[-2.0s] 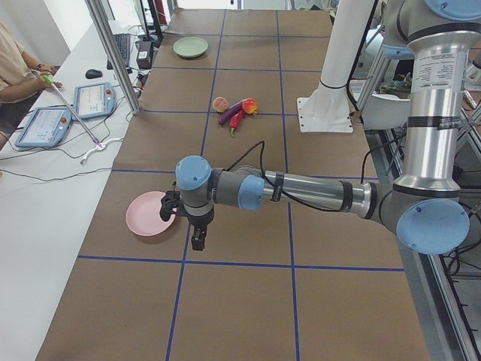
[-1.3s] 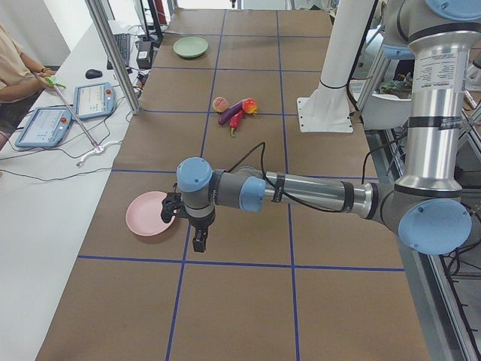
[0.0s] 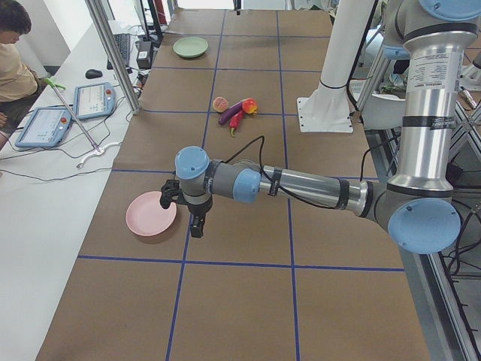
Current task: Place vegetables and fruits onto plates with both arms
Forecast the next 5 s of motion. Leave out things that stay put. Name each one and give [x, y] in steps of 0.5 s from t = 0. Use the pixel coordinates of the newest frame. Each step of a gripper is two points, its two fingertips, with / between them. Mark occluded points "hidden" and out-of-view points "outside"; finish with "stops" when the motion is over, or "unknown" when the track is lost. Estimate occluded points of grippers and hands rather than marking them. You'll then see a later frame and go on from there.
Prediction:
red chili pepper: [236, 121] [236, 121] [236, 121] [236, 121] [236, 121] [236, 121] [236, 121] [230, 125] [221, 131] [212, 137] [183, 172]
robot's left gripper: [200, 233]/[206, 209] [206, 189]/[206, 169] [220, 147]/[212, 132] [231, 124]/[220, 114] [237, 121]/[223, 114] [241, 123]/[226, 117] [243, 125]/[230, 119] [241, 127]/[231, 122] [234, 123]/[228, 121] [212, 139]/[207, 135] [179, 180]/[176, 175]
robot's right gripper: [238, 16]/[235, 12] [238, 17]/[235, 14] [237, 19]/[234, 15] [232, 22]/[230, 18] [230, 23]/[229, 19] [230, 23]/[228, 19] [229, 23]/[227, 19] [229, 23]/[228, 19] [228, 24]/[226, 19] [219, 28]/[218, 24] [216, 41]/[217, 36]

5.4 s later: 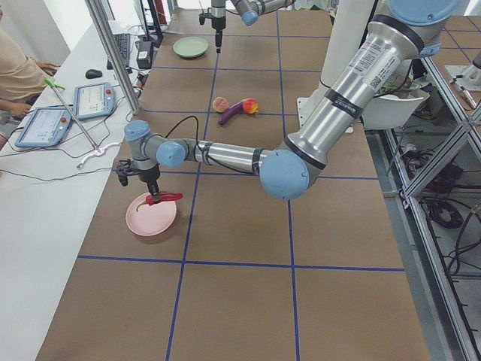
red chili pepper: [161, 199] [156, 210] [152, 218] stops
peach: [220, 105] [220, 105] [220, 105] [220, 105] [220, 105] [220, 105] [220, 105] [220, 105] [212, 96] [199, 81] [194, 63]
robot's left gripper: [158, 203]/[156, 197] [150, 220]/[149, 213] [147, 223]/[145, 216] [141, 221]/[138, 205] [140, 218]/[137, 202] [139, 215]/[136, 199] [139, 214]/[136, 198] [138, 212]/[135, 195] [139, 195]/[135, 179] [160, 161]/[151, 146] [187, 138]/[175, 127]
robot's right gripper: [219, 54]/[220, 48] [223, 66]/[225, 60] [226, 77]/[228, 70] [223, 92]/[227, 85] [216, 98]/[225, 93] [214, 103]/[225, 99] [214, 106]/[225, 101] [214, 107]/[224, 103] [210, 103]/[219, 99] [195, 84]/[204, 80] [181, 59]/[188, 53]

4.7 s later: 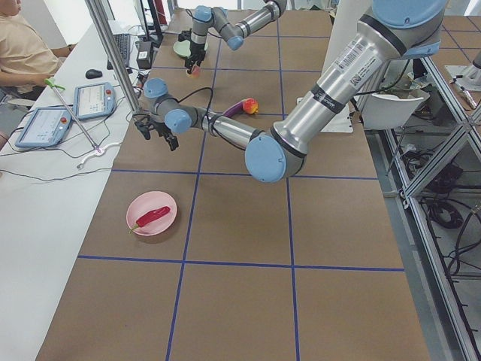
purple eggplant: [232, 111] [232, 111] [232, 111] [232, 111] [232, 111] [223, 108] [214, 104] [193, 134] [170, 166] [148, 198] [148, 199]
peach: [194, 71] [193, 58] [193, 45] stops
robot's left gripper: [172, 150]/[162, 137] [196, 129]/[183, 119] [218, 117]/[205, 110] [232, 117]/[220, 110] [234, 118]/[223, 111] [231, 116]/[225, 112] [212, 109]/[208, 106] [181, 125]/[177, 121] [146, 168]/[144, 163] [139, 203]/[137, 197] [143, 205]/[140, 193]
robot's right gripper: [189, 74]/[197, 70] [180, 49]/[186, 43] [187, 43]/[192, 36] [191, 45]/[196, 39] [189, 42]/[195, 35] [188, 40]/[194, 33] [186, 38]/[192, 32] [190, 41]/[196, 34] [200, 49]/[207, 44] [203, 52]/[210, 46] [206, 55]/[213, 50]

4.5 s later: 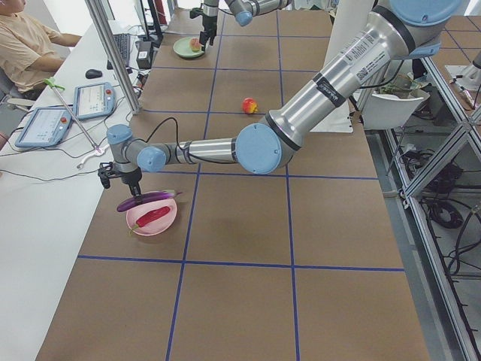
red-yellow pomegranate: [250, 106] [250, 106] [250, 106] [250, 106] [250, 106] [250, 106] [235, 96] [220, 86] [208, 75] [198, 62] [188, 49]
robot's left gripper: [140, 203]/[138, 198] [143, 205]/[139, 192] [144, 193]/[139, 178] [145, 186]/[140, 171] [146, 186]/[141, 170] [145, 186]/[141, 170] [146, 186]/[142, 170] [147, 181]/[142, 165] [148, 174]/[142, 158] [150, 170]/[143, 155] [151, 168]/[145, 153]
robot's right gripper: [203, 52]/[211, 46] [207, 56]/[214, 50] [224, 74]/[233, 69] [243, 93]/[252, 88] [247, 102]/[258, 98] [246, 107]/[257, 103] [244, 108]/[253, 105] [225, 95]/[233, 92] [193, 68]/[201, 63] [183, 48]/[190, 41] [182, 47]/[188, 40]

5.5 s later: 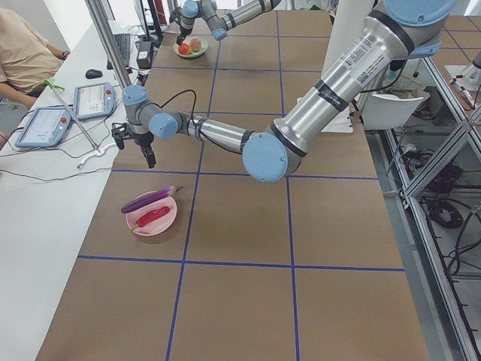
robot's left gripper: [151, 167]/[145, 152] [157, 163]/[151, 148] [177, 169]/[176, 151] [182, 182]/[187, 163] [183, 207]/[192, 187] [197, 225]/[205, 203] [202, 231]/[208, 207] [202, 239]/[207, 216] [204, 240]/[210, 216] [209, 243]/[215, 219] [212, 246]/[218, 221]
robot's right gripper: [180, 45]/[187, 36] [182, 35]/[188, 25] [194, 27]/[198, 19] [210, 19]/[211, 11] [221, 18]/[220, 11] [226, 16]/[225, 10] [230, 14]/[230, 8] [236, 14]/[235, 8] [237, 14]/[236, 9] stops

